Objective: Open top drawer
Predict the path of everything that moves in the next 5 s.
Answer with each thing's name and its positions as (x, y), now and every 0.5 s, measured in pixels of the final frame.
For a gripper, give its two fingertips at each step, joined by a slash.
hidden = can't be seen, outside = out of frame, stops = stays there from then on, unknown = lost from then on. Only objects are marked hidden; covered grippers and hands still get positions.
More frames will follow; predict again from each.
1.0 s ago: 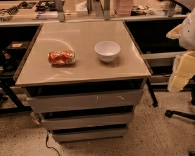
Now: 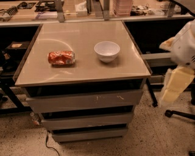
robot gripper with yellow fingers: (160, 47)/(165, 105) (148, 65)/(151, 119) (142, 74)/(144, 126) (132, 86)/(134, 138) (120, 98)/(118, 146) (113, 103)/(110, 148) (115, 103)/(111, 147) (118, 98)/(112, 139) (118, 94)/(112, 133) (119, 91)/(113, 127) (119, 88)/(114, 122)

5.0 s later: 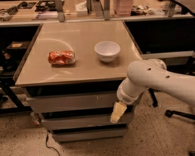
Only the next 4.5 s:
gray top drawer: (85, 98) (85, 98) (85, 99) (85, 100) (85, 101) (85, 104) (85, 112) (85, 112) (85, 112) (85, 116)
robot gripper with yellow fingers: (119, 88)/(114, 122) (118, 90)/(112, 124) (117, 91)/(111, 126) (117, 93)/(111, 128) (117, 95)/(111, 130) (121, 98)/(114, 135) (124, 108)/(119, 148) (125, 110)/(119, 150) (127, 115)/(121, 155) (134, 124)/(128, 155)

